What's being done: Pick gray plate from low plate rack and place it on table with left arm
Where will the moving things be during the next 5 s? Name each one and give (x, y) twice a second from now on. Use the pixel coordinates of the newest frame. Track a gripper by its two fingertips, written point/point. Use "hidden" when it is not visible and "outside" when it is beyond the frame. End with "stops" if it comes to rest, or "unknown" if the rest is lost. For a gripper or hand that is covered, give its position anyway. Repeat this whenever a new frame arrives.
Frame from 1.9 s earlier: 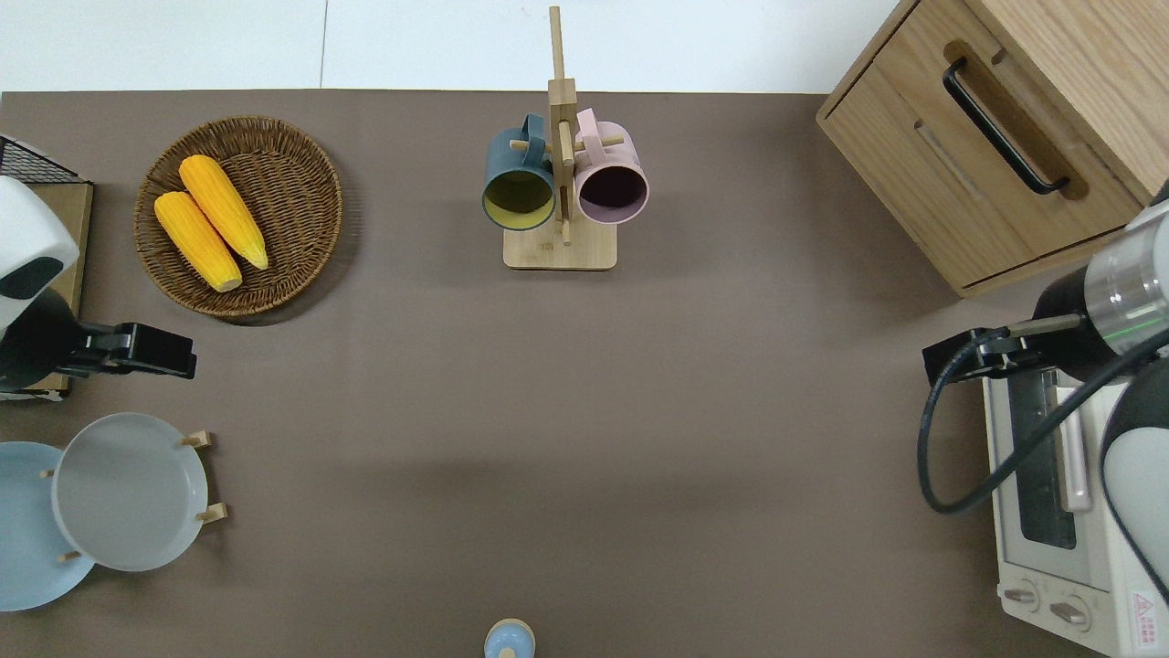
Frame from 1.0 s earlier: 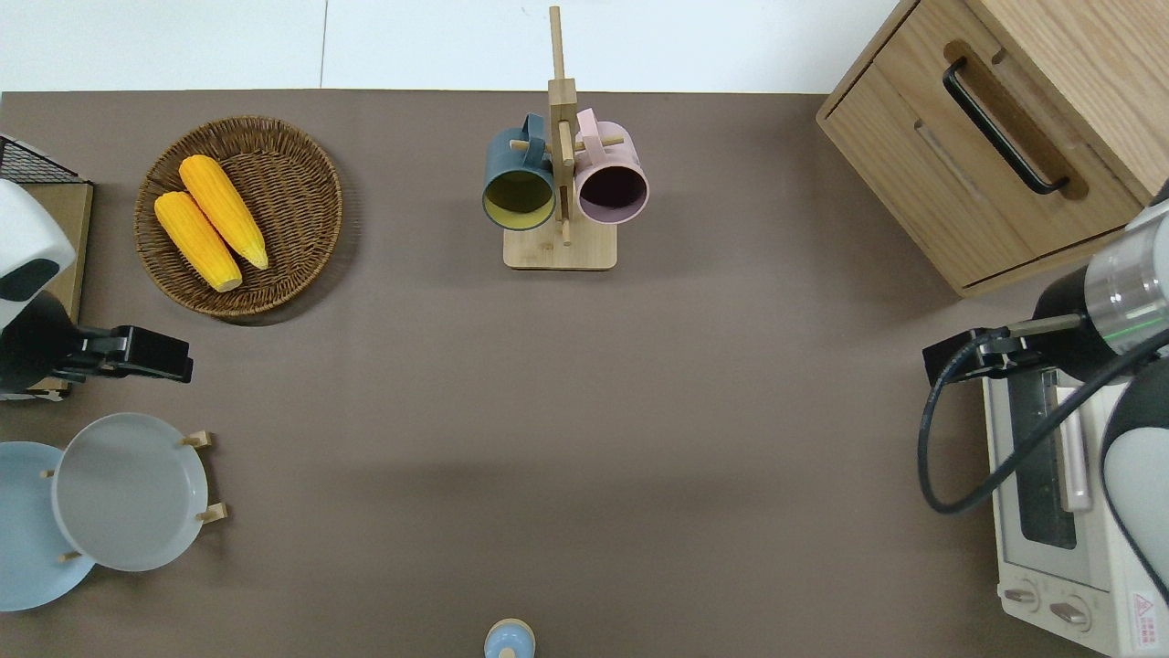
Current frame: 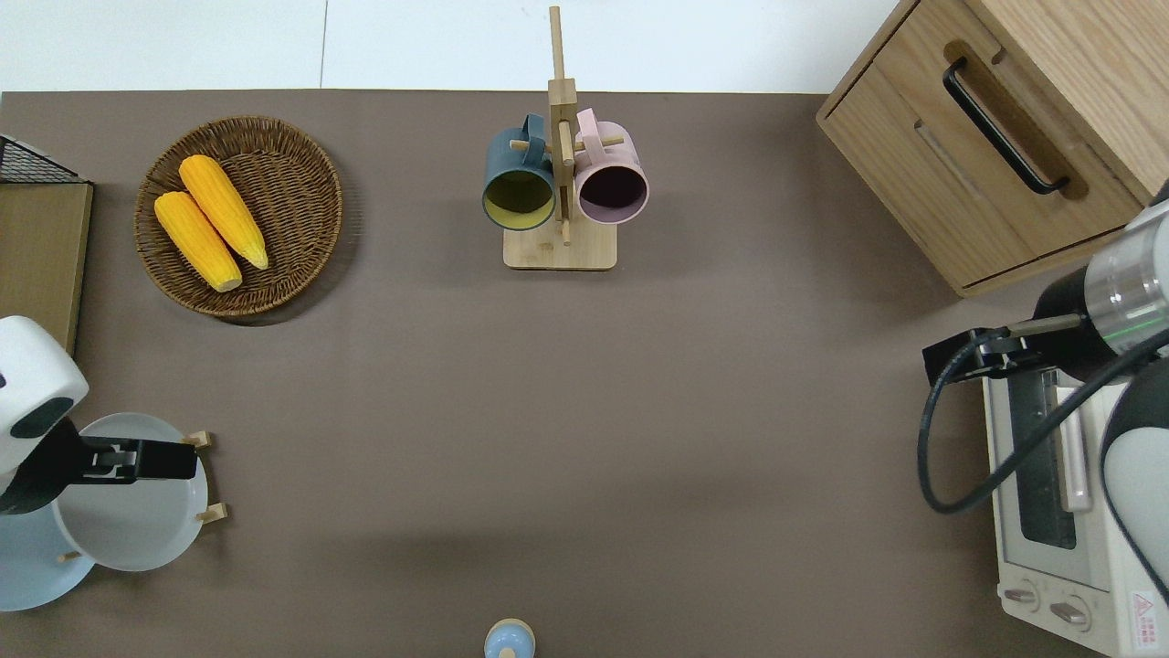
gray plate: (130, 492) (130, 492) (130, 492) (130, 492) (130, 492) (130, 492) (128, 490) (92, 495) (104, 489) (210, 471) (304, 461)
robot's left gripper: (192, 466)/(93, 468) (161, 476)/(63, 484) (100, 480)/outside (99, 491)/outside (109, 496)/(17, 519) (94, 501)/(43, 514) (76, 502)/(64, 505) (43, 505)/(30, 508) (22, 504)/(7, 507) (157, 475)/(146, 478) (261, 457)/(253, 458)

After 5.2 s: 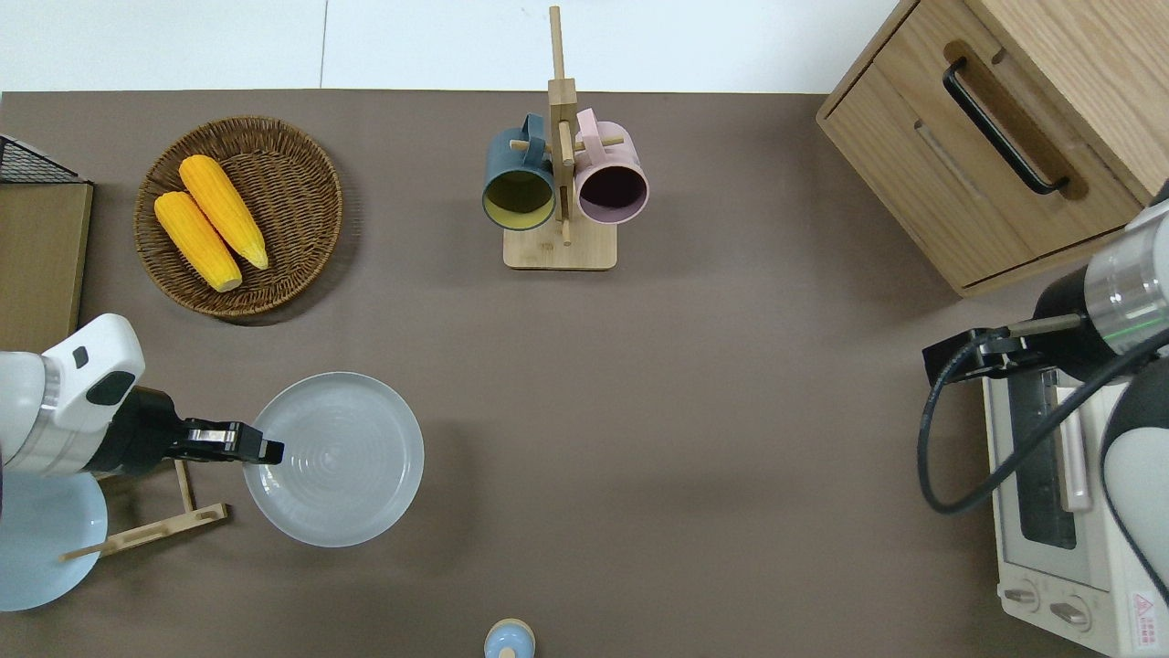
gray plate: (334, 459) (351, 463) (367, 467) (380, 470) stops
robot's left gripper: (279, 454)/(272, 454) (307, 454)/(301, 453) (333, 460)/(327, 460) (337, 462)/(323, 461) (326, 463)/(282, 458) (291, 434)/(232, 431) (231, 391)/(152, 391) (184, 371)/(89, 367) stops

